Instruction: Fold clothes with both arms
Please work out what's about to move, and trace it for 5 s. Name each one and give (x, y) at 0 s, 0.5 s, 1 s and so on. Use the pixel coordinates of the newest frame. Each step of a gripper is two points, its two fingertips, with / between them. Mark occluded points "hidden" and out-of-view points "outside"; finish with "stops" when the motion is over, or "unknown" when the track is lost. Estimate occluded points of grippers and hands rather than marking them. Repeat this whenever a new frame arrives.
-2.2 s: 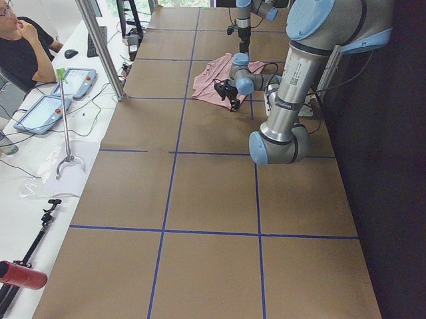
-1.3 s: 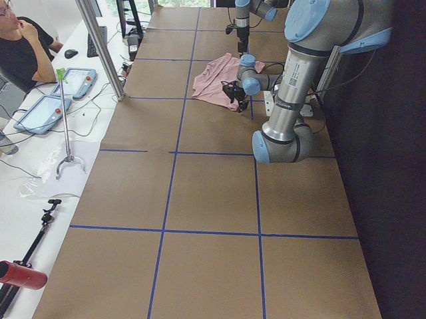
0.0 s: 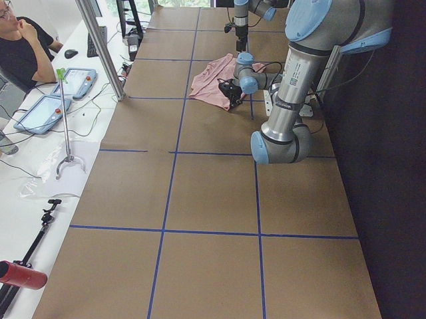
pink shirt: (224, 82) (219, 86) (214, 91) (204, 94) (200, 95) (198, 96) stops
robot's left gripper: (231, 108)/(231, 108) (214, 108)/(214, 108) (190, 111)/(190, 111) (167, 107)/(167, 107) (159, 106)/(159, 106) (156, 109)/(156, 108) (164, 112)/(163, 100) (194, 112)/(189, 100) (230, 113)/(221, 103) (239, 116)/(230, 107) (239, 116)/(231, 109)
robot's right gripper: (240, 57)/(244, 52) (238, 56)/(242, 51) (234, 54)/(238, 50) (232, 54)/(236, 50) (229, 55)/(234, 51) (226, 58)/(231, 54) (222, 61)/(227, 57) (220, 66)/(225, 61) stops

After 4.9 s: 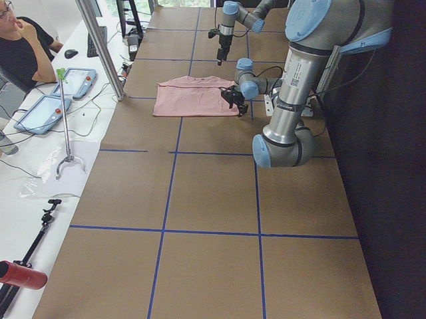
robot's left gripper: (240, 117)/(231, 109) (240, 116)/(232, 109) (240, 116)/(234, 110) (239, 112)/(238, 112) (239, 109)/(239, 108) (237, 107)/(237, 106) stops
robot's right gripper: (219, 66)/(224, 61) (220, 65)/(224, 60) (220, 65)/(224, 60) (220, 65)/(225, 60) (223, 70)/(228, 65) (229, 81)/(235, 75) (229, 86)/(236, 80) stops

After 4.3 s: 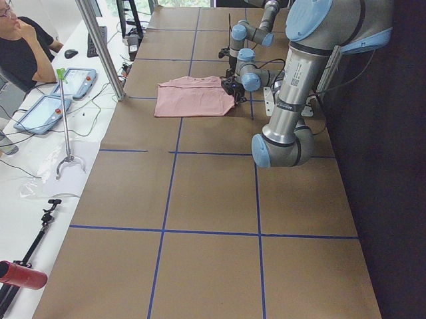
pink shirt: (195, 97) (195, 97) (195, 97) (195, 97) (195, 97) (196, 96) (198, 97) (212, 99) (216, 101) (210, 102) (205, 103)
robot's left gripper: (236, 106)/(236, 105) (236, 106)/(236, 105) (236, 106)/(236, 106) (236, 106)/(236, 106) (236, 106)/(236, 106) (236, 106)/(236, 105) (238, 106)/(238, 105) (255, 103)/(255, 103) (261, 102)/(261, 102) (241, 96)/(240, 96) (223, 100)/(223, 99)
robot's right gripper: (229, 83)/(235, 78) (229, 85)/(235, 79) (228, 86)/(234, 80) (228, 85)/(234, 80) (230, 85)/(233, 82) (231, 83)/(231, 83) (231, 81)/(232, 80) (238, 77)/(238, 77) (245, 76)/(245, 75) (232, 74)/(233, 74) (214, 75)/(214, 75)

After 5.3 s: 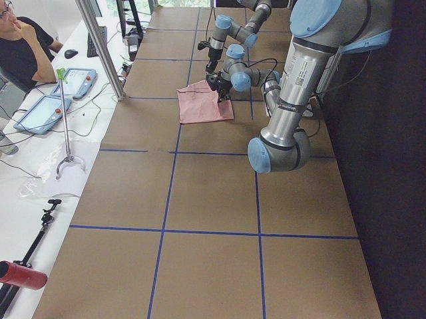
robot's left gripper: (219, 102)/(219, 102) (206, 103)/(205, 102) (178, 114)/(176, 107) (173, 115)/(169, 102) (166, 116)/(164, 101) (159, 132)/(164, 117) (164, 174)/(175, 156) (172, 207)/(183, 187) (178, 225)/(187, 204) (184, 234)/(191, 211) (186, 237)/(192, 215)
robot's right gripper: (208, 79)/(209, 79) (198, 78)/(198, 77) (169, 79)/(173, 77) (160, 73)/(168, 68) (165, 40)/(171, 36) (186, 15)/(187, 9) (206, 5)/outside (211, 3)/outside (213, 3)/outside stops

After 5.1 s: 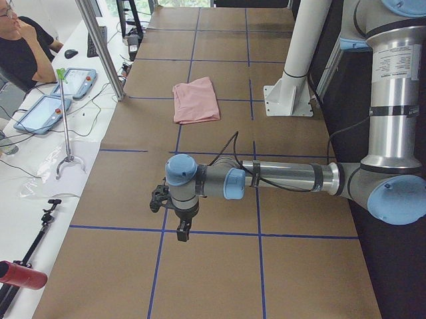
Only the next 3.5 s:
robot's left gripper: (186, 238)/(193, 215) (185, 237)/(192, 215) (185, 237)/(192, 215) (185, 237)/(191, 214) (186, 231)/(191, 208) (185, 229)/(189, 206) stops

